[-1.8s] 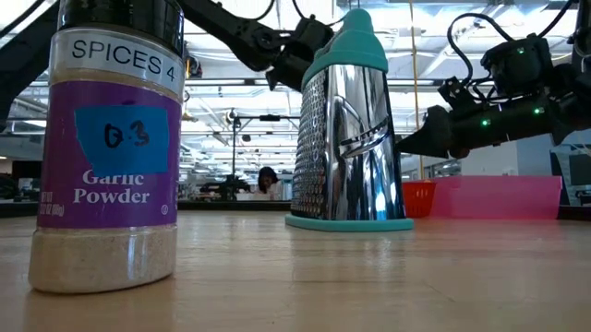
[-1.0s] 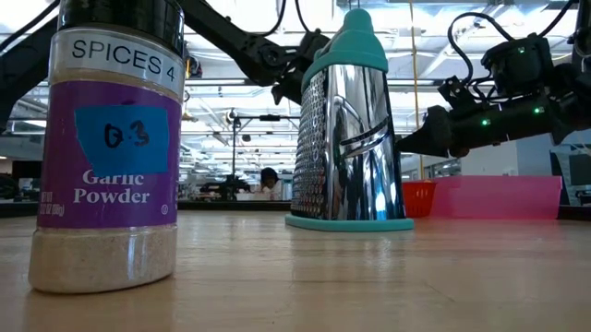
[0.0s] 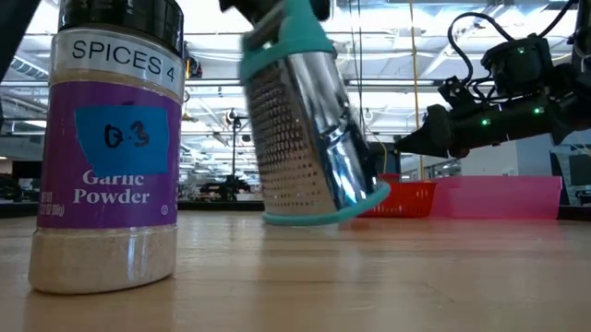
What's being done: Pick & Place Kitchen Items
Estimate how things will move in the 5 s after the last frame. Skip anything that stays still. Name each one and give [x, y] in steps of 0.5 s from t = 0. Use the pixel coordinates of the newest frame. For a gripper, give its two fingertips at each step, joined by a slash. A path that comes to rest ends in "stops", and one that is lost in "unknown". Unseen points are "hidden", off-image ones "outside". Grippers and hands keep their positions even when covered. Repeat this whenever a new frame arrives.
steel box grater with teal trim: [309, 115] [317, 135] [315, 135] stops
garlic powder jar with purple label: [112, 140] [112, 140] [112, 140] [112, 140] [112, 140] [112, 140] [112, 140] [112, 140] [114, 140] [118, 140] [133, 137]
robot's left gripper: [330, 74]/[332, 64] [310, 40]/[312, 32] [305, 22]/[303, 11] outside outside outside outside outside [171, 21]/outside [180, 59]/outside [175, 93]/[148, 65]
robot's right gripper: [396, 147]/[401, 150] [396, 146]/[401, 148] [396, 146]/[401, 149] [396, 146]/[401, 149] [391, 116]/[391, 122] [403, 52]/[392, 66] outside/[380, 2] outside/[392, 15] stops

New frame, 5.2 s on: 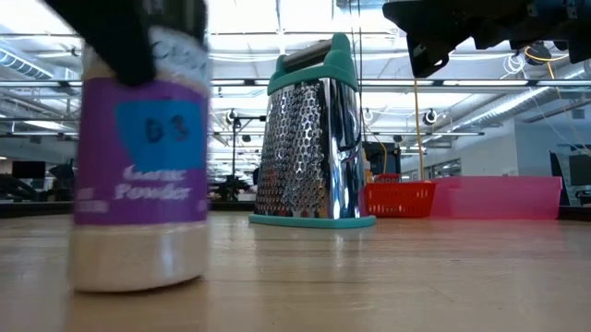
garlic powder jar with purple label: [142, 136] [209, 85] [341, 26] [374, 11] [380, 8] [374, 12] [363, 16] [364, 6] [397, 6] [416, 12] [411, 44]
robot's left gripper: [195, 84]/[171, 48] [249, 52]/[242, 10] outside outside outside outside outside outside outside outside outside
robot's right gripper: outside/[392, 14] outside/[393, 21] outside/[393, 23] [416, 5]/[392, 36] outside/[393, 16] outside/[360, 24] outside/[362, 16] outside outside outside [413, 28]/[410, 38]

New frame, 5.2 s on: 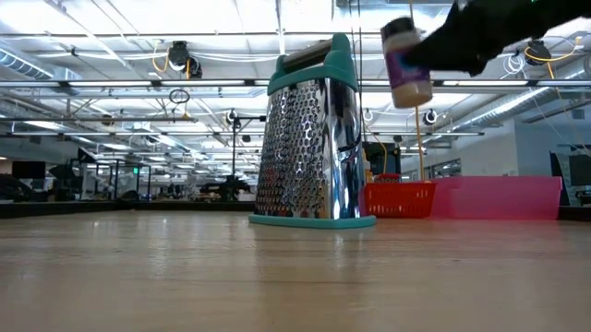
garlic powder jar with purple label: [406, 63] [395, 92] [383, 120] [374, 144] [377, 156] [381, 165] [383, 181] [385, 187] stops
robot's left gripper: outside [277, 30]/[282, 5] [272, 106]/[274, 97] [276, 139]/[282, 134] [285, 135]/[293, 130] [294, 130]/[302, 124] [294, 130]/[302, 124] [294, 130]/[302, 124] [285, 135]/[290, 132] [231, 41]/[206, 1] outside
robot's right gripper: [407, 61]/[409, 67] [393, 92]/[399, 95] [377, 118]/[383, 121] [363, 140]/[369, 143] [359, 149]/[365, 151] [358, 159]/[365, 161] [356, 166]/[363, 169] [352, 162]/[365, 165] [350, 136]/[363, 141] [352, 80]/[360, 91] [358, 15]/[353, 39]

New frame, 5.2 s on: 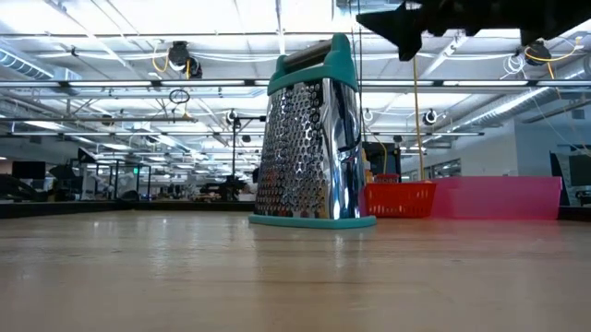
yellow Pops cereal box: hidden hidden hidden hidden [48, 51] [200, 18] [304, 21] [325, 26] [334, 27] [341, 27] [345, 26]
robot's right gripper: outside/[359, 20] outside/[372, 7] outside/[373, 11] outside/[373, 12] outside/[374, 13] outside/[375, 15] outside outside/[338, 10] outside/[340, 3] outside/[345, 31] [366, 16]/[352, 43]

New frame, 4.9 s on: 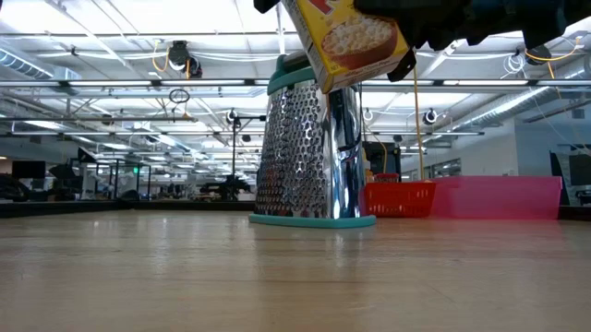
yellow Pops cereal box: [345, 26] [349, 27] [365, 19] [398, 35] [437, 73] [449, 117] [448, 148] [435, 162] [418, 172] [417, 176] [419, 177]
pink plastic bin: [490, 197] [490, 197] [490, 197] [490, 197] [490, 197] [490, 197] [490, 197] [490, 197] [485, 191] [480, 191] [479, 197]
robot's right gripper: [366, 12]/[351, 42] [366, 15]/[354, 39] [371, 10]/[358, 33] [410, 11]/[404, 27] [434, 76]/[443, 80] [443, 119]/[456, 121] [442, 146]/[454, 147] [429, 160]/[441, 161] [414, 171]/[425, 171] [406, 178]/[420, 179] [403, 176]/[418, 176]

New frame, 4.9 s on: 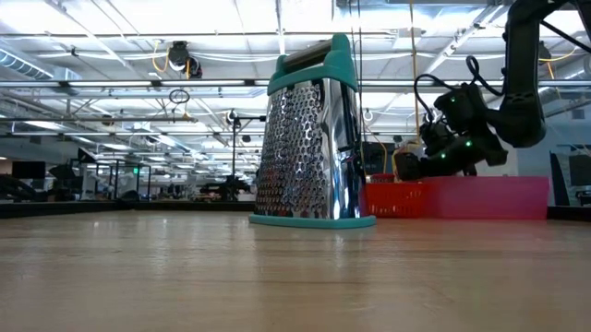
robot's right gripper: [404, 178]/[418, 178] [404, 162]/[421, 163] [402, 129]/[419, 131] [390, 102]/[403, 110] [386, 94]/[397, 103] [386, 95]/[397, 104] stops

